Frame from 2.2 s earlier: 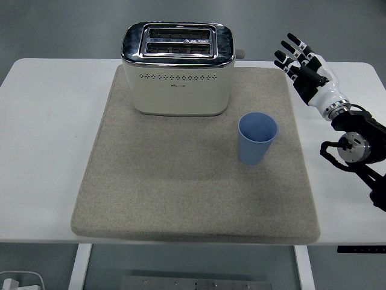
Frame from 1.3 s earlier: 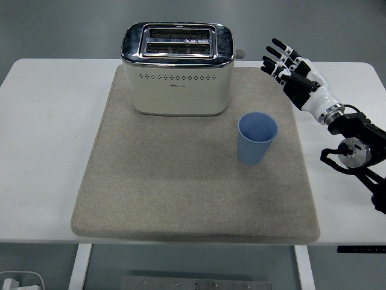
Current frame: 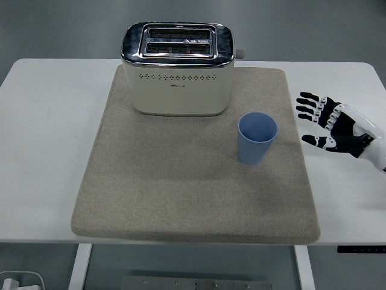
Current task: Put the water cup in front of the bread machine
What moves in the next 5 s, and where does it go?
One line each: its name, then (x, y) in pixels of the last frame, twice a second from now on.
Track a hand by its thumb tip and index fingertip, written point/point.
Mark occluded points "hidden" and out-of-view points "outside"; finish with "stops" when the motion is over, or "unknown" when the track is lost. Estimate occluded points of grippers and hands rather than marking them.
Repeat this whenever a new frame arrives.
blue plastic cup: (256, 137) (256, 137) (255, 138) (253, 137) (255, 137) (254, 138) (252, 138) (250, 139) (248, 139) (247, 138) (246, 135)
black and white robot hand: (303, 138)/(301, 94) (285, 152)/(283, 105) (265, 153)/(264, 106) (260, 151)/(260, 106) (259, 148)/(259, 104) (255, 146)/(256, 101) (249, 145)/(251, 100) (242, 145)/(245, 102) (240, 145)/(242, 103) (239, 142)/(239, 106) (238, 137)/(235, 105)

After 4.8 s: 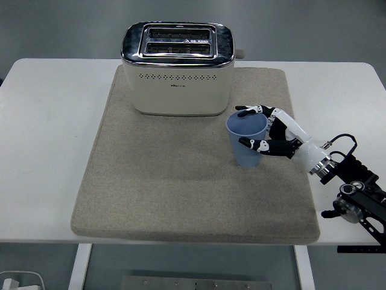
blue plastic cup: (247, 137) (244, 131) (224, 130) (198, 132) (167, 135) (168, 126) (176, 130) (177, 135) (173, 133) (159, 129) (162, 132)
black and white robot hand: (239, 140)/(236, 108) (237, 134)/(233, 102) (217, 135)/(211, 101) (190, 139)/(183, 104) (156, 144)/(150, 107) (156, 134)/(154, 98) (162, 136)/(163, 102) (163, 140)/(164, 108) (160, 139)/(164, 95) (158, 138)/(162, 90) (154, 137)/(158, 87)

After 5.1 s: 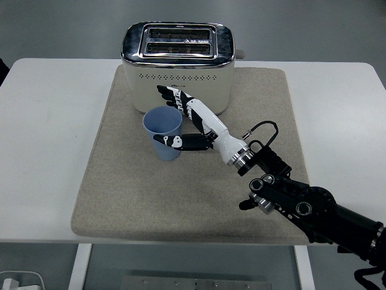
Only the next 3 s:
black and white robot hand: (154, 137)/(157, 87) (165, 128)/(169, 78) (229, 105)/(235, 57) (265, 84)/(273, 49) (283, 71)/(265, 48) (281, 68)/(265, 46) (279, 64)/(265, 45)

